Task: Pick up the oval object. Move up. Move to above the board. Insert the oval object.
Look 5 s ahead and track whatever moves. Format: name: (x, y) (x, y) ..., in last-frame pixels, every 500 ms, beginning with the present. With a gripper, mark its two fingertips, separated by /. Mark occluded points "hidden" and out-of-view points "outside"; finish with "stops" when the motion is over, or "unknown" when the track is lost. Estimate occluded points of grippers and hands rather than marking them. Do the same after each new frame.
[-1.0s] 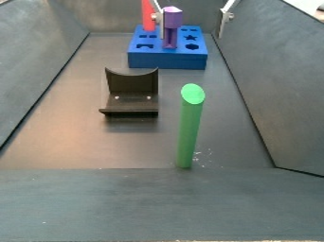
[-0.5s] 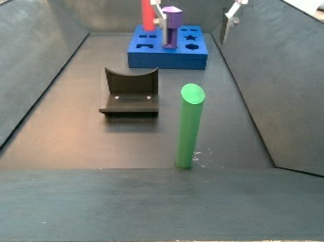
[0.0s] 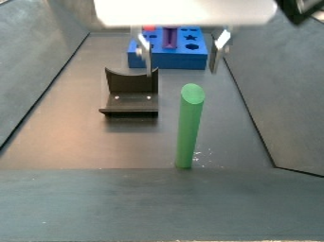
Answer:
green oval peg: (189, 127) (189, 127) (189, 127) (187, 127) (190, 127) (190, 122) (194, 106) (205, 79) (218, 45) (231, 11) (211, 0)
gripper: (154, 70)/(208, 69) (160, 104)/(217, 100) (160, 115)/(217, 111) (175, 114)/(201, 112) (178, 113)/(204, 111) (178, 112)/(204, 110) (181, 85)/(211, 84) (205, 52)/(239, 52) outside outside outside

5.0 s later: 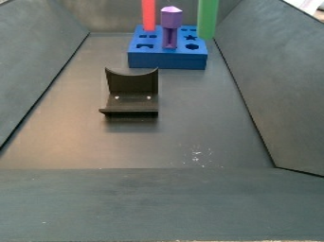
green oval peg: (211, 0) (200, 0) hidden hidden hidden hidden hidden hidden hidden hidden (170, 4)

